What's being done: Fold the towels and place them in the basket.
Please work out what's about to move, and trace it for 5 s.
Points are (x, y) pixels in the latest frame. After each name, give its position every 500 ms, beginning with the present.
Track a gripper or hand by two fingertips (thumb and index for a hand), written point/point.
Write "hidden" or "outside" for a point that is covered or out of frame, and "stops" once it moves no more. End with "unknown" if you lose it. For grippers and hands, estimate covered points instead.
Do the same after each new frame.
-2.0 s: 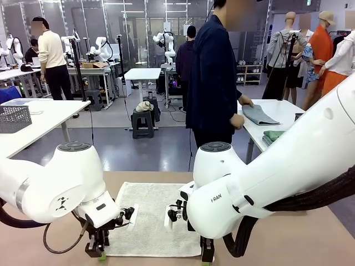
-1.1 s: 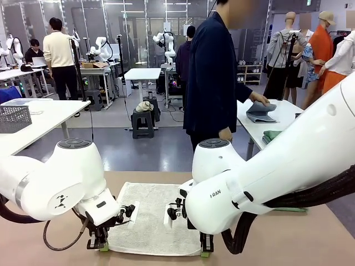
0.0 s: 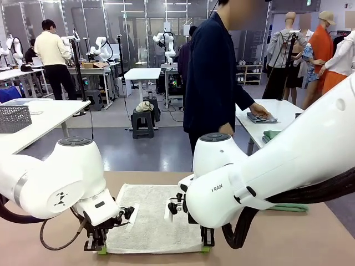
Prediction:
white towel: (158, 219) (158, 211) (158, 208) (159, 205) stops
gray towel: (262, 117) (262, 118) (261, 118) hidden hidden hidden hidden hidden hidden (283, 133) (284, 134)
hand on the left: (233, 133)/(231, 137) (269, 119)/(266, 123) (270, 117)/(268, 122) outside outside outside outside (297, 131)/(294, 136) (298, 137)/(298, 143) (293, 134)/(295, 140) outside
robot's left gripper: (104, 253)/(105, 253) (104, 238)/(105, 238) (111, 212)/(111, 212) (118, 190)/(119, 190) (124, 185)/(124, 185) (123, 189)/(124, 188) (126, 188)/(126, 179) (121, 182)/(120, 171) (84, 173)/(91, 159) (66, 178)/(75, 165) (64, 181)/(73, 167)
robot's right gripper: (204, 250)/(204, 252) (207, 230)/(207, 232) (206, 214)/(206, 216) (203, 195)/(203, 196) (199, 186)/(199, 188) (199, 188)/(199, 189) (198, 179)/(199, 189) (197, 176)/(197, 188) (206, 187)/(195, 192) (203, 194)/(188, 195) (200, 194)/(185, 195)

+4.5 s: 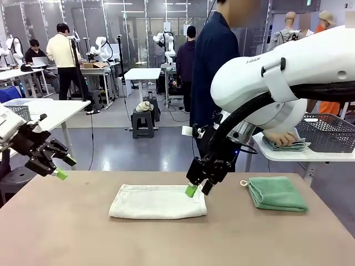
gray towel: (283, 133) (284, 134) (284, 136) (285, 137) (285, 139) (285, 140) (280, 139) hidden hidden hidden hidden
hand on the left: (293, 134)/(295, 140) outside outside outside (297, 142)/(295, 149) (294, 143)/(294, 150) (283, 141)/(281, 147) outside outside outside outside
hand on the right: outside outside outside outside (266, 92)/(270, 94) (262, 95)/(266, 97) (260, 97)/(264, 99) (262, 98)/(266, 99) (265, 98)/(268, 100) (264, 97)/(266, 100) (263, 97)/(264, 101)
robot's right gripper: (203, 194)/(188, 195) (200, 194)/(185, 195) (197, 192)/(178, 193) (200, 197)/(181, 196) (212, 195)/(192, 193) (211, 197)/(189, 195) (210, 197)/(188, 195) (208, 201)/(187, 199) (207, 201)/(186, 198) (203, 201)/(188, 200) (201, 202)/(194, 201)

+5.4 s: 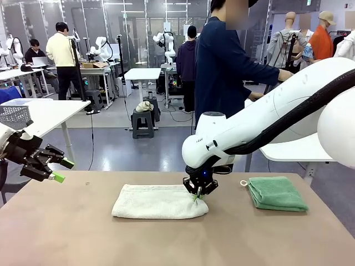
white towel: (160, 202) (163, 202) (183, 202) (189, 202) (183, 200) (179, 199) (176, 199) (174, 199) (172, 200) stops
dark gray plastic basket: (280, 99) (276, 105) (275, 110) (275, 112) (276, 112) (276, 112) hidden hidden hidden (276, 112) hidden
hand on the left: (292, 78)/(296, 82) (284, 87)/(288, 91) (279, 99)/(281, 103) (262, 119)/(266, 123) (238, 145)/(243, 148) (217, 165)/(224, 167) (212, 160)/(218, 162) (206, 155)/(213, 158) (193, 156)/(196, 159) (166, 165)/(165, 168) (168, 158)/(166, 163)
hand on the right: (262, 96)/(263, 101) (258, 98)/(259, 103) (255, 99)/(256, 104) outside outside outside outside outside outside (232, 149)/(232, 154) outside
robot's right gripper: (197, 201)/(196, 201) (199, 201)/(197, 201) (222, 201)/(220, 201) (231, 188)/(229, 188) (209, 174)/(207, 174) (184, 179)/(181, 179) (168, 188)/(165, 188) (168, 188)/(157, 187) (167, 185)/(153, 183) (197, 191)/(182, 188) (205, 200)/(191, 195)

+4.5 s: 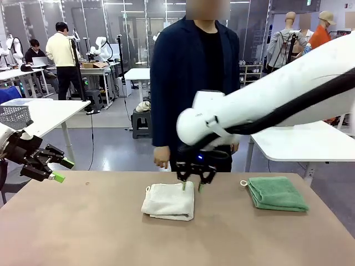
hand on the left: (166, 165)/(165, 168) (168, 158)/(166, 163) (171, 152)/(169, 158) (174, 148)/(171, 154) (169, 150)/(166, 155) (160, 152)/(157, 157) (153, 153)/(151, 158) (151, 155)/(150, 160) (152, 155)/(150, 160) stops
robot's right gripper: (197, 191)/(182, 188) (205, 200)/(191, 195) (202, 198)/(189, 192) (203, 198)/(189, 192) (203, 198)/(189, 192) (202, 198)/(189, 192) (198, 199)/(185, 192) (195, 200)/(183, 193) (193, 200)/(185, 196) (190, 200)/(188, 199) (190, 199)/(189, 199)

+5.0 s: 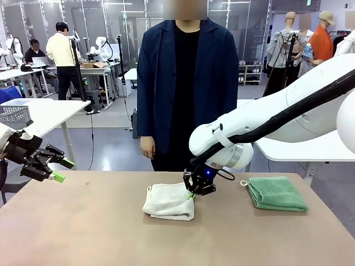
white towel: (170, 201) (172, 201) (221, 190) (256, 183) (263, 174) (268, 174) (271, 179) (273, 184) stops
hand on the left: (154, 154)/(153, 159) (155, 154)/(153, 160) (155, 155)/(153, 160) (154, 155)/(153, 161) (151, 156)/(150, 161) (149, 155)/(148, 161) (153, 155)/(151, 160) (156, 155)/(154, 160) (160, 155)/(158, 161) (164, 155)/(162, 161) (168, 155)/(167, 161)
hand on the right: outside outside (213, 157)/(215, 163) (212, 157)/(214, 162) (209, 158)/(211, 163) (208, 158)/(210, 164) (211, 159)/(212, 164) (214, 160)/(215, 165) (218, 160)/(219, 165) (222, 160)/(223, 165) (226, 159)/(228, 165)
robot's right gripper: (190, 199)/(189, 199) (193, 198)/(192, 198) (236, 176)/(235, 176) (265, 168)/(264, 168) (271, 158)/(270, 158) (280, 159)/(279, 159) (282, 168)/(281, 168) (290, 179)/(289, 179) (292, 184)/(290, 184) (299, 182)/(287, 180) (326, 160)/(307, 157)

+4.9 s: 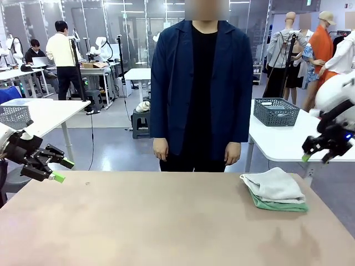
white towel: (274, 186) (274, 186) (274, 186) (274, 186) (274, 186) (274, 186) (274, 186) (271, 142) (271, 106) (277, 102) (278, 107)
green towel: (277, 194) (277, 194) (277, 194) (277, 194) (277, 194) (277, 194) (277, 194) (282, 146) (278, 111) hidden hidden
hand on the left: (167, 155)/(165, 161) (174, 155)/(171, 161) (169, 155)/(167, 161) (162, 156)/(160, 162) (156, 162)/(154, 167) (161, 163)/(159, 168) (175, 159)/(172, 165) (167, 166)/(165, 170) (190, 169)/(188, 173) (216, 156)/(212, 161) (231, 146)/(226, 150)
hand on the right: (225, 160)/(227, 165) (231, 159)/(232, 164) (225, 158)/(227, 162) (217, 156)/(219, 161) (224, 155)/(226, 161) (260, 154)/(265, 158) (288, 185)/(302, 191) (277, 130)/(284, 130) (271, 96)/(269, 98) (275, 94)/(269, 98) (273, 105)/(277, 103)
robot's right gripper: (320, 166)/(299, 163) outside/(331, 128) outside/(332, 128) outside/(336, 126) stops

